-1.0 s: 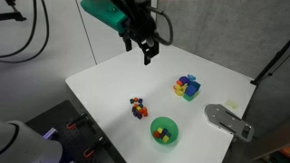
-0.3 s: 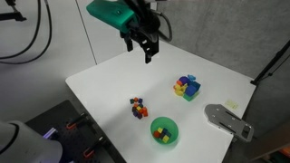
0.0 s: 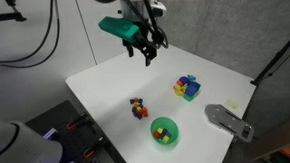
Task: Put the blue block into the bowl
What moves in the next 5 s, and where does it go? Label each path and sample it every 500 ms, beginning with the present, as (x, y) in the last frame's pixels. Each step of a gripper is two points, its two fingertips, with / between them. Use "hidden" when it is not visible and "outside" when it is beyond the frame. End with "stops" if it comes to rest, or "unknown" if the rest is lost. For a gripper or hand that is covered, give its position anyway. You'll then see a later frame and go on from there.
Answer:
gripper: (147, 66)/(132, 58) (148, 75)/(135, 69) (148, 79)/(135, 73) (148, 82)/(136, 76) (146, 89)/(135, 83) (148, 96)/(138, 91) (149, 99)/(139, 95) (148, 100)/(138, 96) (148, 101)/(138, 98) (148, 102)/(138, 98) (151, 100)/(141, 96)

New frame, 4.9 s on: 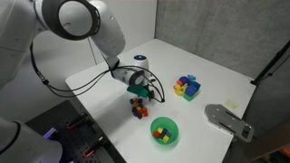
small blue block: (140, 101) (140, 101) (140, 101) (140, 101) (147, 102) (155, 104) hidden (162, 128) stops
gripper: (150, 101)/(140, 97) (150, 101)/(140, 96) (149, 103)/(139, 99) (144, 103)/(140, 101) (147, 99)/(143, 98) (158, 105)/(154, 102) (167, 124)/(161, 117) (161, 117)/(151, 105) (149, 99)/(138, 88) (141, 77)/(128, 68) (133, 62)/(119, 53)

